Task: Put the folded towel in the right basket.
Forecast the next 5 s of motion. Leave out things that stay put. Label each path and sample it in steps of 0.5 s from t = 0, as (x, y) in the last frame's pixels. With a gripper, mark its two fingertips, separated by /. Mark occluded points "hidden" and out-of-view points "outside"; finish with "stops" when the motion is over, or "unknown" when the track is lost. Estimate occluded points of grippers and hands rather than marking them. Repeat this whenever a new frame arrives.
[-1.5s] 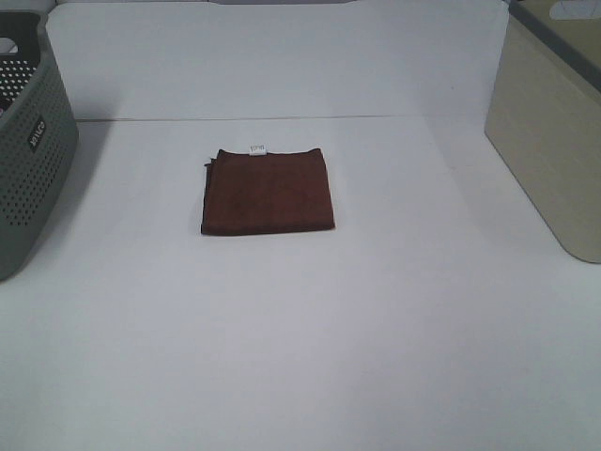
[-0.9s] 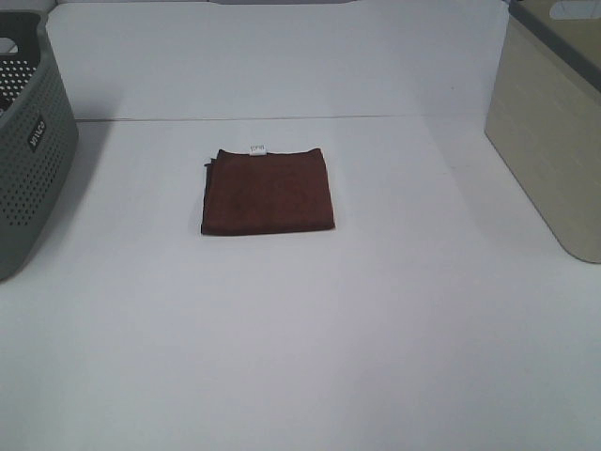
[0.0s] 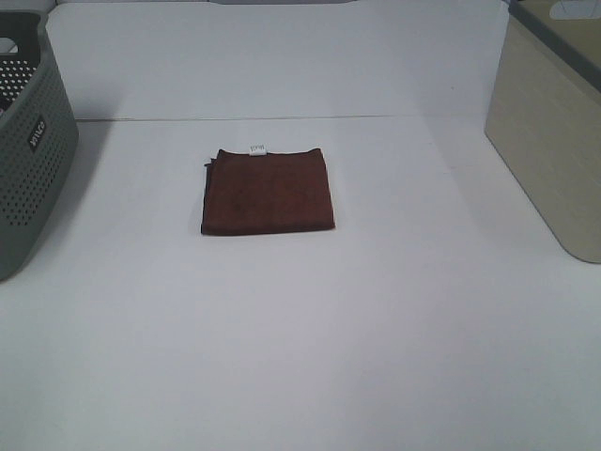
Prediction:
black robot gripper: outside outside outside outside outside outside outside (531, 111)/(595, 117) (436, 141)/(508, 145) (360, 148)/(422, 152) (337, 161)/(393, 168)

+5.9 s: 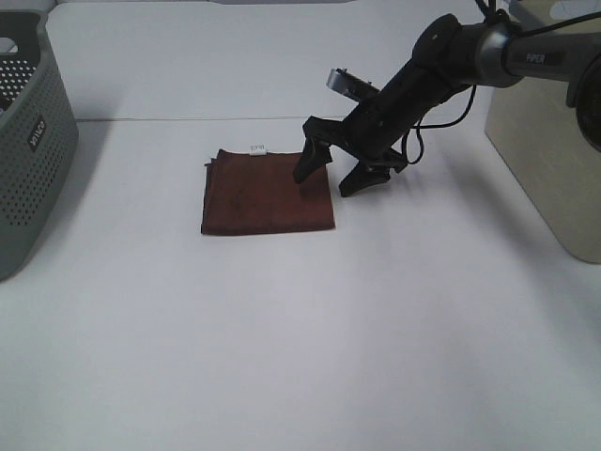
folded brown towel: (268, 192) (264, 193) (244, 195) (284, 188) (361, 114) (436, 40) (501, 18) (560, 38) hidden hidden hidden
black robot gripper: (298, 182)/(343, 195) (286, 178)/(323, 191) (288, 197)/(300, 196) (315, 162)/(323, 159) (374, 79)/(381, 76) outside outside outside outside outside outside

